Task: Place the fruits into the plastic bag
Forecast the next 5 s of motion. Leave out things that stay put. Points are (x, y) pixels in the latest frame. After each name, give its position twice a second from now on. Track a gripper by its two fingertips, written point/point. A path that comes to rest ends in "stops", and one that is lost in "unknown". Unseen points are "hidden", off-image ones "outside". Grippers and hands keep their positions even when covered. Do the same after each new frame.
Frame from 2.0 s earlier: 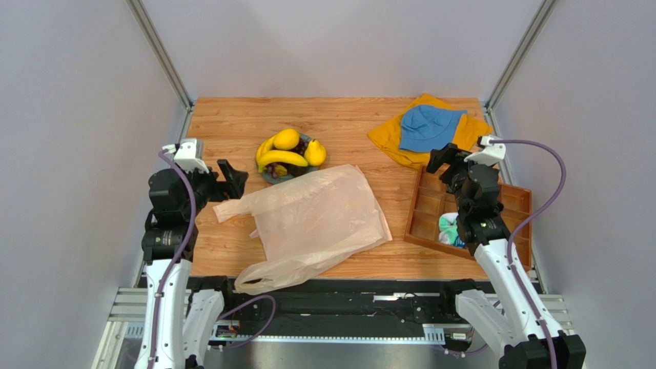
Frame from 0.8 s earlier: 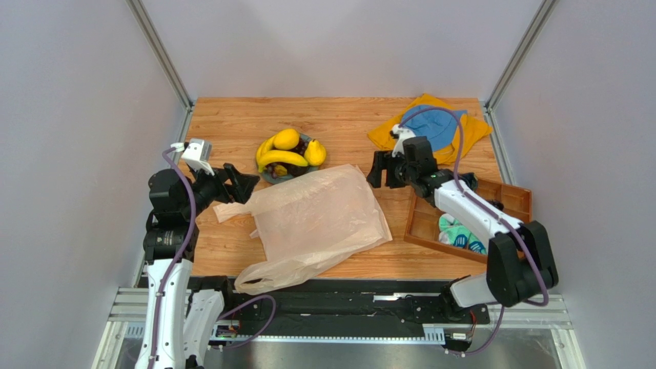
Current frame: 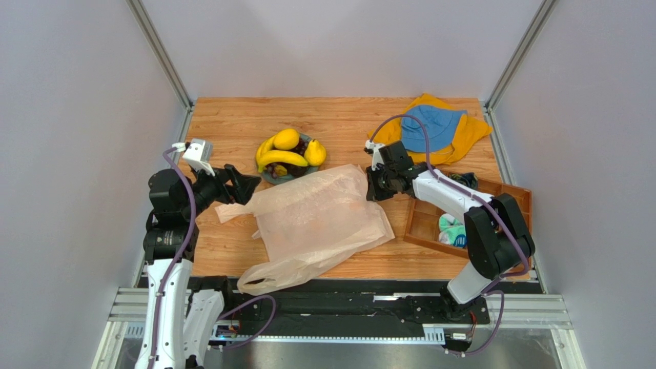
translucent plastic bag: (315, 222) (343, 211) (351, 208) (351, 208) (351, 208) (360, 196) (374, 187) stops
robot's left gripper: (234, 171)/(259, 177) (239, 171)/(262, 177) (255, 180)/(278, 185) (259, 198)/(285, 199) (258, 200)/(284, 201) (264, 204)/(288, 206) (281, 215)/(303, 219) (284, 207)/(306, 212) (295, 201)/(313, 207) (308, 206)/(308, 206) (321, 198)/(321, 198)
robot's right gripper: (368, 198)/(368, 198) (393, 162)/(393, 162) (384, 153)/(407, 146) (376, 208)/(401, 208) (369, 226)/(393, 230) (387, 212)/(388, 212) (404, 200)/(404, 200) (406, 200)/(407, 200) (406, 201)/(406, 201) (409, 202)/(409, 202) (409, 179)/(431, 181)

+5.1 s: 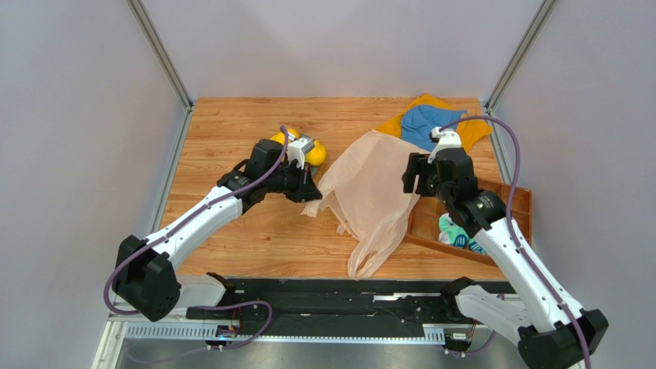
robot's left gripper: (322, 197)/(322, 197) (330, 194)/(330, 194) (333, 194)/(333, 194) (333, 190)/(333, 190) (310, 175)/(326, 186) (295, 167)/(314, 187) (317, 198)/(334, 218) (334, 204)/(349, 221) (344, 188)/(344, 188) (339, 171)/(343, 174) (306, 152)/(328, 164)
robot's right gripper: (403, 178)/(426, 177) (346, 204)/(368, 192) (343, 201)/(364, 193) (360, 200)/(371, 197) (374, 172)/(374, 172) (374, 177)/(374, 177) (378, 175)/(378, 175) (379, 176)/(379, 175) (385, 183)/(385, 183) (387, 183)/(387, 183) (392, 182)/(392, 182)

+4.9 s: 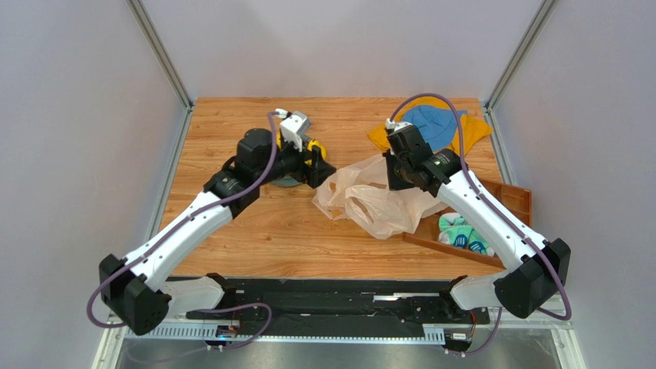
yellow banana: (282, 158) (282, 158) (282, 158) (282, 158) (282, 158) (283, 159) (283, 158) (283, 155) (286, 145) (325, 169) (343, 213)
robot's left gripper: (314, 154)/(334, 167) (265, 163)/(288, 158) (275, 168)/(290, 153) (281, 167)/(292, 149) (285, 172)/(294, 155) (285, 166)/(293, 152) (287, 162)/(292, 154) (286, 158)/(291, 151) (282, 153)/(289, 149) (328, 182)/(333, 189) (338, 223)/(339, 230)

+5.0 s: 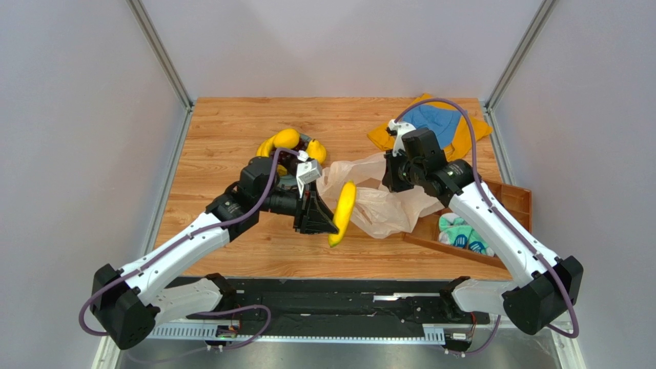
translucent plastic bag: (379, 196) (380, 196) (378, 199) (376, 201) (375, 202) (375, 205) (375, 205) (375, 205) (374, 205) (369, 207) (360, 211)
yellow banana: (343, 213) (343, 207) (358, 199) (368, 191) (360, 199) hidden hidden hidden hidden (371, 216) (367, 224)
robot's left gripper: (338, 222)/(339, 229) (339, 215)/(339, 221) (349, 215)/(350, 219) (364, 194)/(367, 195) (355, 191)/(364, 193) (351, 188)/(361, 195) (320, 178)/(337, 192) (318, 192)/(336, 203) (334, 201)/(334, 201) (328, 211)/(328, 211) (309, 222)/(309, 222)
robot's right gripper: (384, 181)/(384, 181) (386, 180)/(386, 180) (384, 182)/(384, 182) (381, 188)/(381, 188) (380, 189)/(380, 189) (380, 189)/(380, 189) (380, 190)/(380, 190) (379, 189)/(379, 189) (379, 189)/(379, 189) (372, 190)/(377, 189) (358, 189)/(380, 179)

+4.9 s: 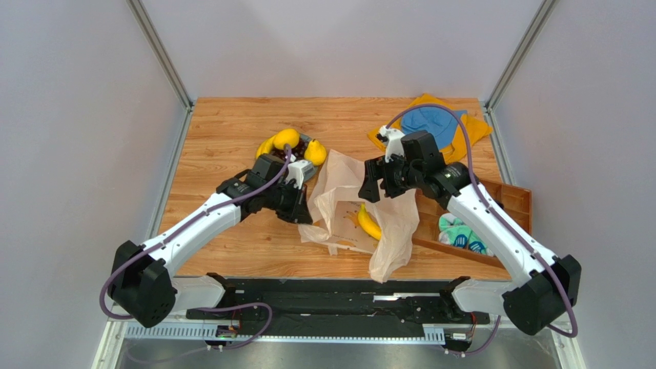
yellow pear: (316, 153) (316, 153) (316, 153) (316, 153) (316, 153) (316, 153) (319, 147) (329, 140) (340, 172) (332, 227) (337, 234)
robot's right gripper: (360, 194)/(380, 186) (337, 148)/(357, 143) (314, 137)/(332, 134) (308, 143)/(325, 140) (308, 144)/(322, 141) (310, 142)/(321, 139) (314, 137)/(325, 135) (321, 126)/(332, 124) (345, 148)/(356, 142) (324, 218)/(334, 209) (326, 223)/(337, 216)

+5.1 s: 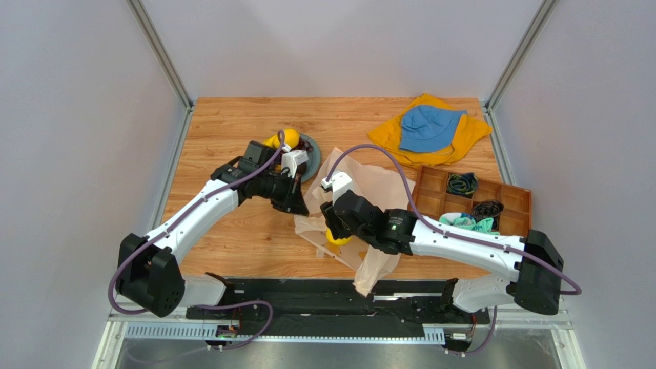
translucent plastic bag: (358, 217) (358, 214) (357, 212) (356, 209) (355, 212) (354, 211) (354, 211) (354, 210) (354, 208) (354, 204) (355, 191)
yellow pear: (338, 234) hidden (343, 218) (341, 220) (340, 214) (340, 214) (340, 214) (340, 214) (340, 214) (341, 214) (341, 207)
robot's left gripper: (308, 214)/(308, 214) (311, 216)/(311, 216) (311, 216)/(311, 216) (310, 215)/(310, 215) (304, 210)/(304, 210) (303, 209)/(303, 209) (303, 209)/(303, 209) (303, 209)/(303, 209) (303, 209)/(303, 209) (303, 209)/(303, 209) (313, 192)/(313, 192)
robot's right gripper: (328, 222)/(339, 215) (340, 208)/(353, 203) (336, 205)/(347, 201) (325, 213)/(345, 203) (322, 235)/(335, 217) (358, 263)/(371, 247) (355, 288)/(368, 277) (342, 296)/(358, 281) (334, 288)/(352, 271) (347, 265)/(348, 264) (385, 180)/(385, 180)

